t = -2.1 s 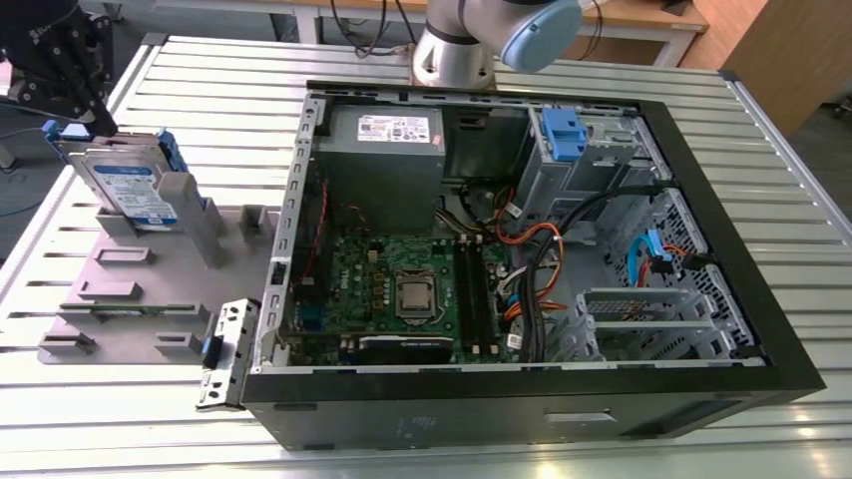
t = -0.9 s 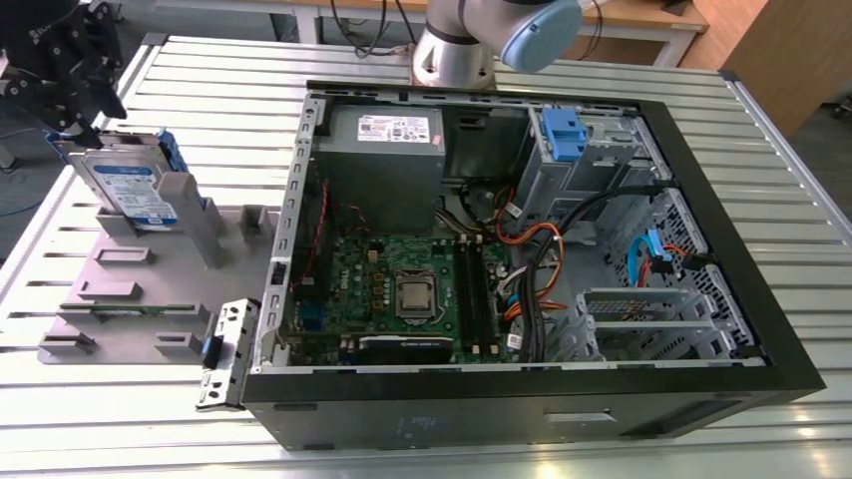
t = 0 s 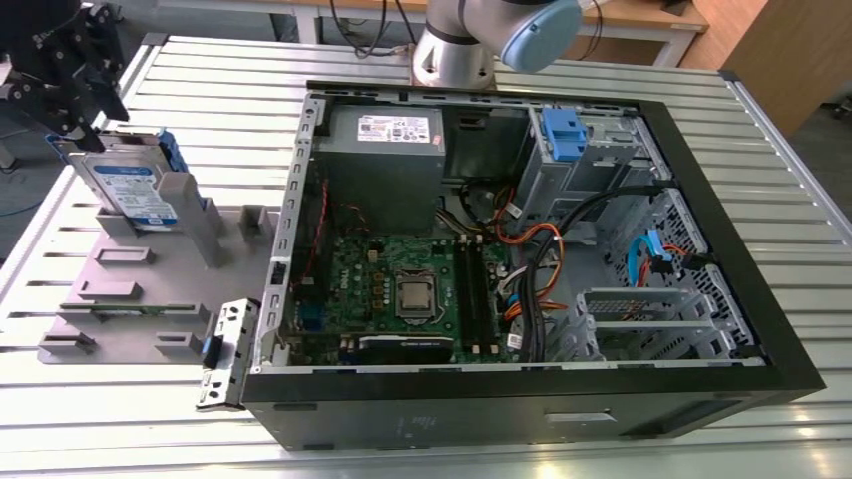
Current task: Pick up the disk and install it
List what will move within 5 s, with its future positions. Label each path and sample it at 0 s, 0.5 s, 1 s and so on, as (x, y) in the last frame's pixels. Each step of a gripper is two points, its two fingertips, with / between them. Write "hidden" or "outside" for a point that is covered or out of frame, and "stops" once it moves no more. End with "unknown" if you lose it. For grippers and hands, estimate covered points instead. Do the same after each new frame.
black gripper: (97, 150)/(121, 120) (100, 156)/(123, 124) (103, 161)/(125, 129) (106, 165)/(127, 133) (110, 168)/(129, 136) stops

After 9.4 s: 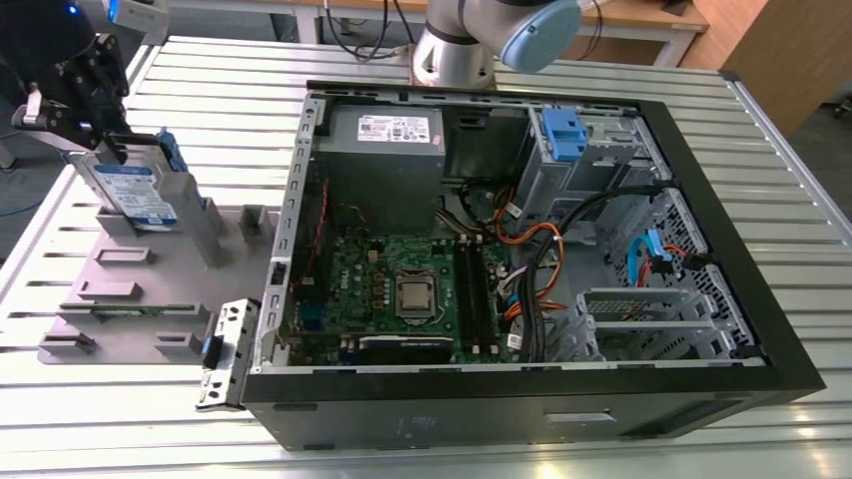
black gripper: (116, 164)/(126, 146) (115, 163)/(126, 145) (115, 162)/(126, 145) (115, 161)/(126, 144) (115, 160)/(125, 143) (115, 160)/(125, 142) (115, 160)/(125, 142) (115, 160)/(125, 142) (114, 159)/(124, 141) (111, 153)/(121, 135) (107, 147)/(118, 130)

